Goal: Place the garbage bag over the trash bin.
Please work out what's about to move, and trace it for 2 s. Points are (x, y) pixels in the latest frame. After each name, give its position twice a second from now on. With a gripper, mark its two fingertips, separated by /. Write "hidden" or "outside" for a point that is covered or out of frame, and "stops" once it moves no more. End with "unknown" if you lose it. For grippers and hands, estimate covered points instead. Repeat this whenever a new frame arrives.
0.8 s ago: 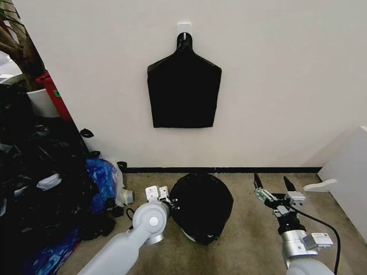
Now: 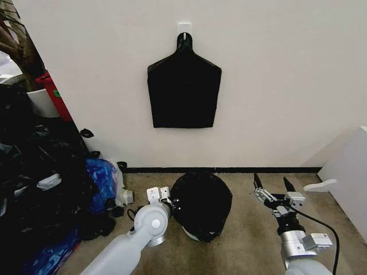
robot's left gripper: (173, 202)/(179, 201) (167, 202)/(183, 197) (162, 195)/(182, 189) (137, 150)/(159, 155) (120, 169)/(143, 176)
robot's right gripper: (281, 176)/(256, 174) (278, 174)/(254, 172) (274, 169)/(250, 167) (273, 174)/(249, 172) (276, 188)/(252, 187)

